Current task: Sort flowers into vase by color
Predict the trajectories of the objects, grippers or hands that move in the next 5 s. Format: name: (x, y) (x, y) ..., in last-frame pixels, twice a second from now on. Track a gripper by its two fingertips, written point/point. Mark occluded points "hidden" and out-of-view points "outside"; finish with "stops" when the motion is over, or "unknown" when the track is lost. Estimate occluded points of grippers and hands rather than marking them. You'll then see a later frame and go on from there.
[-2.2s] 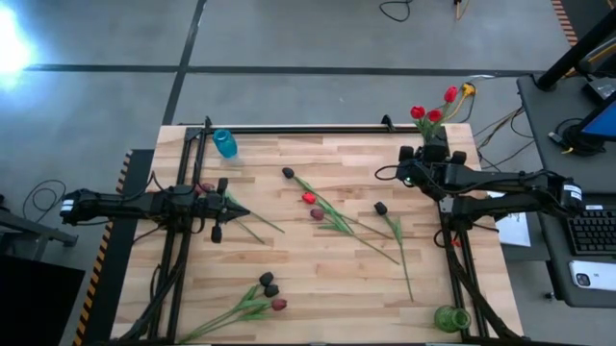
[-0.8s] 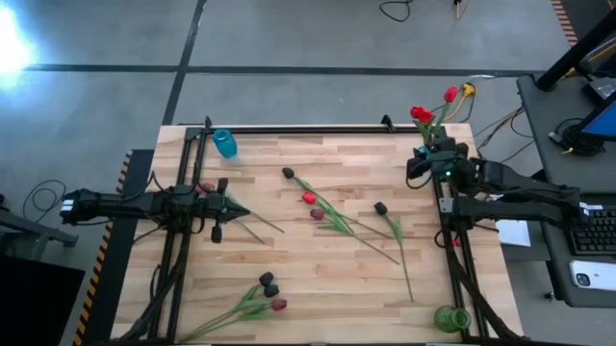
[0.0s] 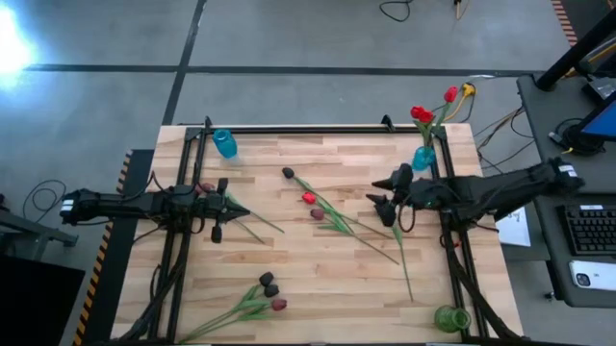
purple tulip: (346, 232) (346, 232) (346, 232) (346, 232) (346, 233) (346, 233) (346, 234) (328, 252) (315, 264) stops
robot's right gripper: (366, 195)/(371, 185) (348, 211)/(353, 200) (324, 215)/(331, 206) (322, 217)/(328, 208) (320, 228)/(325, 217) (337, 231)/(342, 221) (335, 216)/(340, 205) (340, 239)/(345, 229) (337, 224)/(343, 213) (350, 219)/(354, 213) (343, 214)/(345, 210)

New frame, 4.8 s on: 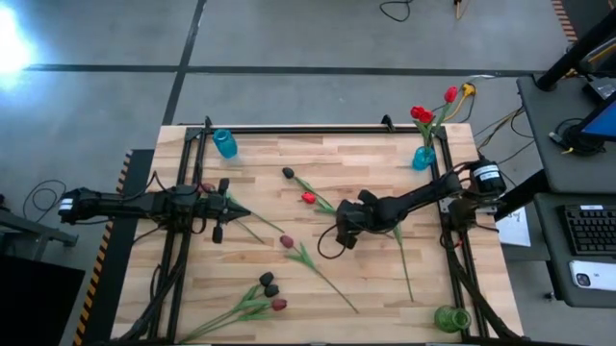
red tulip: (338, 213) (338, 212) (337, 211) (336, 211) (333, 209) (331, 207) (346, 200) (354, 209) stops
black tulip: (313, 194) (313, 194) (313, 194) (313, 194) (309, 195) (306, 195) (300, 197) stops
robot's right gripper: (343, 219)/(346, 214) (344, 215)/(346, 210) (341, 215)/(343, 212) (335, 214)/(338, 207) (334, 213)/(335, 209) (330, 209)/(330, 208) (339, 195)/(339, 195) (350, 208)/(350, 208) (343, 204)/(350, 199) (341, 199)/(345, 196) (334, 189)/(335, 189)

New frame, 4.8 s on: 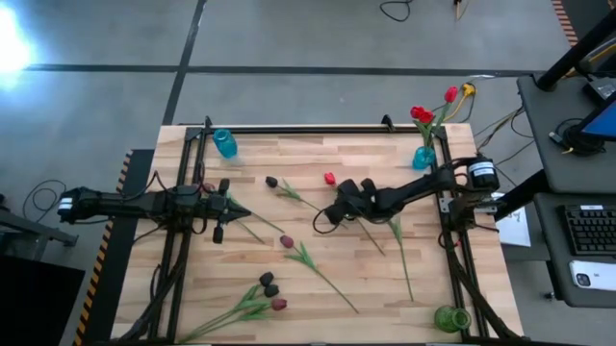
red tulip: (350, 207) (356, 210) (362, 213) (368, 216) (405, 185) (441, 155) (478, 124) (474, 120) (459, 113) stops
robot's right gripper: (337, 194)/(338, 194) (333, 193)/(333, 193) (321, 207)/(321, 206) (352, 200)/(353, 200) (399, 179)/(399, 179) (428, 142)/(428, 142) (467, 120)/(467, 120) (464, 119)/(464, 119) (443, 98)/(443, 98) (456, 102)/(456, 102) (456, 97)/(457, 97)

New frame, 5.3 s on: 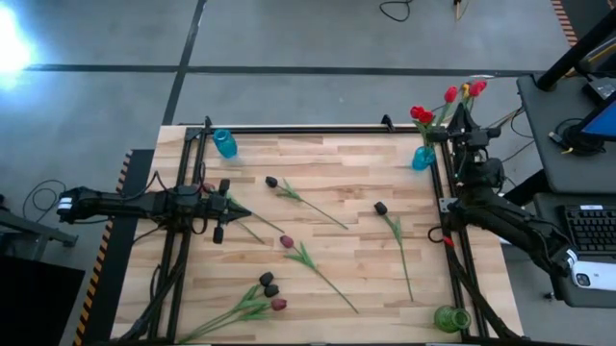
red tulip: (459, 111) (454, 117) (446, 120) (442, 122) stops
robot's right gripper: (455, 102)/(455, 102) (450, 109)/(450, 109) (444, 112)/(444, 112) (441, 115)/(441, 115) (437, 117)/(444, 116) (438, 117)/(452, 116) (438, 117)/(456, 115) (421, 131)/(435, 124) (411, 146)/(424, 137) (388, 174)/(398, 163) (363, 216)/(370, 204)

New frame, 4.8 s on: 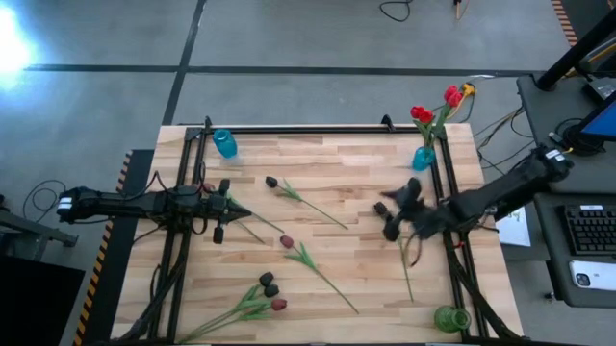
robot's left gripper: (251, 214)/(251, 214) (251, 214)/(251, 214) (251, 206)/(251, 206) (255, 200)/(255, 200) (271, 190)/(272, 192) (277, 179)/(283, 180) (291, 185)/(297, 184) (293, 200)/(298, 196) (308, 200)/(313, 196) (303, 204)/(309, 198) (302, 197)/(306, 191)
robot's right gripper: (372, 207)/(378, 195) (350, 225)/(357, 213) (337, 231)/(343, 218) (332, 229)/(339, 216) (340, 222)/(346, 210) (346, 221)/(354, 209) (359, 232)/(365, 218) (373, 234)/(377, 219) (373, 236)/(377, 221) (374, 239)/(377, 224) (375, 243)/(377, 228)

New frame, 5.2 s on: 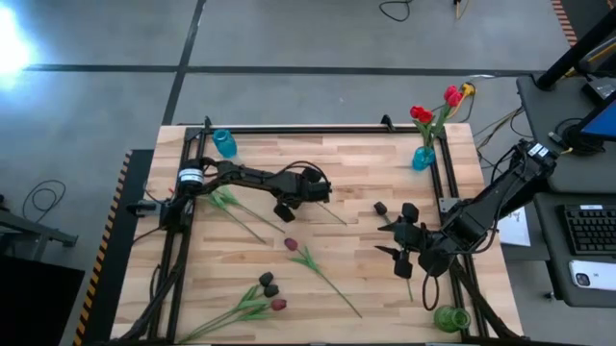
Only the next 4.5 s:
black tulip: (299, 193) (289, 179) (263, 136) (240, 122) (236, 118) (231, 109) (210, 99) (210, 90) (215, 97) (215, 105)
robot's left gripper: (297, 194)/(301, 189) (288, 180)/(289, 180) (266, 133)/(266, 133) (231, 120)/(231, 120) (268, 127)/(268, 127) (231, 114)/(231, 114) (210, 98)/(210, 98) (212, 86)/(212, 86) (218, 96)/(218, 96) (216, 105)/(216, 105)

